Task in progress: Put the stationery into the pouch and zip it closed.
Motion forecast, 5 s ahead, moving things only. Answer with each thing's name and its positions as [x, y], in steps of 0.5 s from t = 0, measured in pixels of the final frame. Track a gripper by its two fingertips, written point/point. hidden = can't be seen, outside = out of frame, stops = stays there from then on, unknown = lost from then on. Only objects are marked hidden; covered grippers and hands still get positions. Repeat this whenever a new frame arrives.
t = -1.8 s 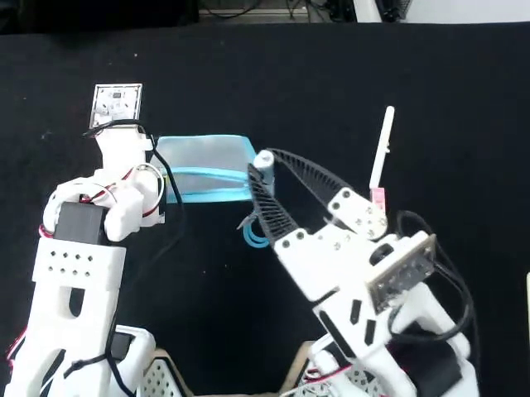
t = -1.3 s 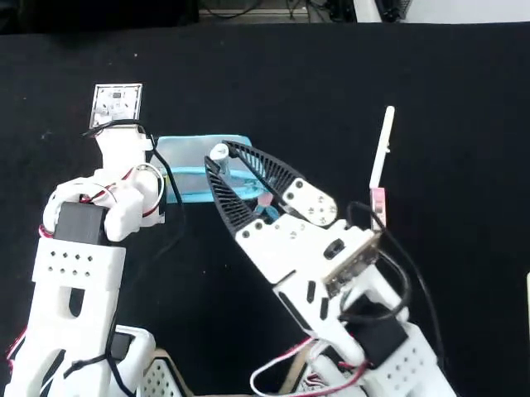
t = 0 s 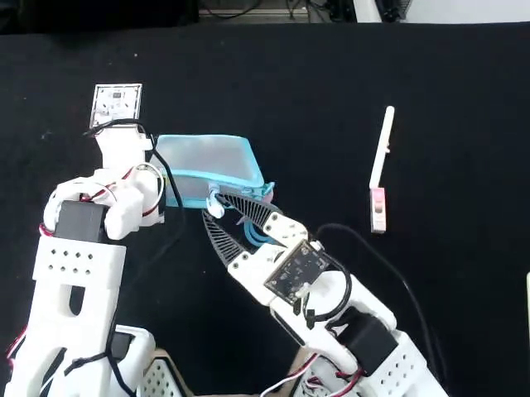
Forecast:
right gripper: [204, 210]/[217, 195] [244, 195]/[257, 183] [284, 180]/[297, 170] [340, 162]/[374, 156] [379, 160]/[414, 156] [382, 156]/[416, 152] [382, 151]/[414, 149] [378, 145]/[409, 145] [373, 143]/[399, 143] [369, 145]/[387, 145] [358, 160]/[368, 160]

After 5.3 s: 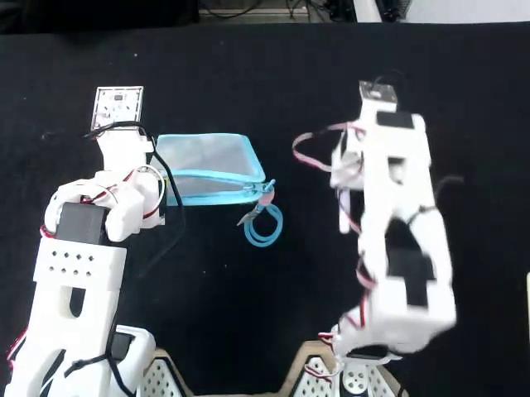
slim white pen: [347, 188] [341, 229] [338, 243] [338, 237] [325, 211] [292, 196] [259, 181] [228, 173] [215, 185] hidden hidden
right gripper: [344, 178]/[354, 178] [334, 213]/[344, 212] [330, 220]/[341, 218] [330, 211]/[341, 210] [319, 176]/[331, 175] [283, 172]/[296, 167] [247, 169]/[261, 159] [214, 169]/[229, 156] [224, 199]/[250, 168] [307, 175]/[335, 160] [375, 191]/[410, 189]

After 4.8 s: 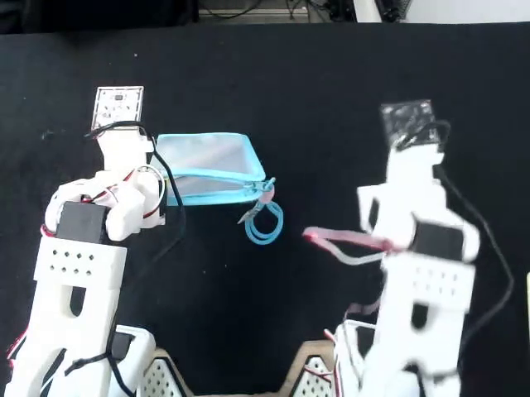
pink and white eraser: hidden [378, 210] [378, 210] [366, 202] [355, 194] [324, 205] [320, 201] [320, 201] [330, 186] [278, 181] [226, 181]
right gripper: [376, 189]/[412, 187] [374, 194]/[406, 192] [369, 200]/[396, 195] [357, 192]/[380, 188] [346, 184]/[364, 181] [313, 197]/[330, 191] [309, 193]/[325, 187] [309, 193]/[325, 187] [318, 171]/[335, 166] [259, 171]/[278, 157] [208, 177]/[226, 160]

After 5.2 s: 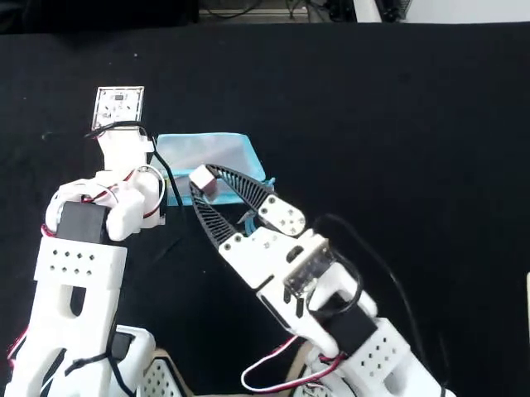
blue mesh zipper pouch: [207, 170] [207, 165] [207, 171] [205, 170] [203, 169] [199, 169] stops
pink and white eraser: [205, 182] [209, 166] [211, 178] hidden hidden hidden hidden hidden hidden hidden hidden
left gripper: [150, 179]/[155, 174] [151, 179]/[156, 174] [152, 179]/[157, 175] [148, 178]/[153, 173] [144, 177]/[149, 172] [138, 175]/[143, 170] stops
right gripper: [190, 181]/[206, 165] [195, 168]/[211, 152] [200, 183]/[214, 168] [223, 192]/[238, 176] [246, 202]/[262, 184] [242, 203]/[270, 174] [240, 205]/[262, 187] [231, 226]/[249, 210] [223, 232]/[251, 209] [224, 229]/[252, 205] [229, 224]/[253, 201]

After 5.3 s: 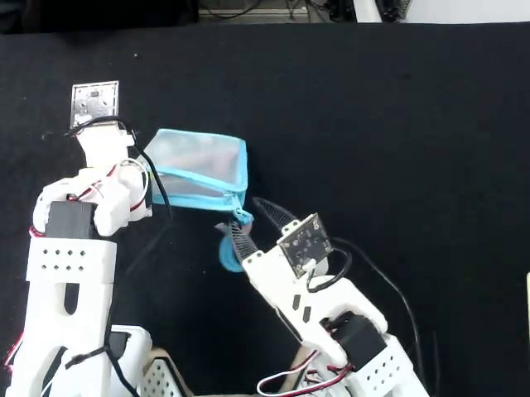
right gripper: [231, 221]/[253, 198] [240, 211]/[257, 195] [250, 201]/[261, 191] [243, 200]/[261, 186] [233, 201]/[260, 180] [222, 202]/[259, 175] [222, 203]/[258, 173] [224, 203]/[258, 173] [226, 205]/[255, 177] [231, 216]/[245, 197] [241, 211]/[247, 198]

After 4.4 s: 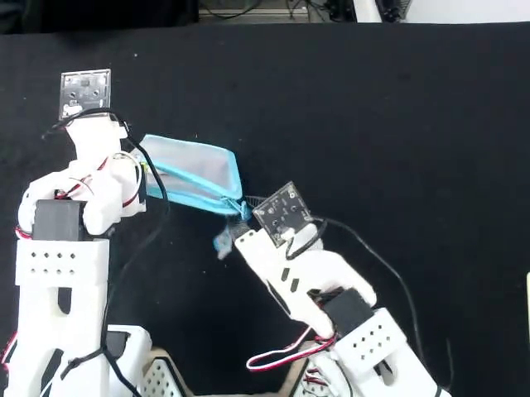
right gripper: [229, 217]/[244, 197] [239, 212]/[246, 198] [246, 210]/[252, 198] [241, 222]/[250, 207] [229, 217]/[244, 196] [229, 220]/[239, 204] [229, 219]/[243, 198] [231, 223]/[242, 206] [232, 227]/[240, 213] [233, 225]/[242, 211] [237, 227]/[247, 208]

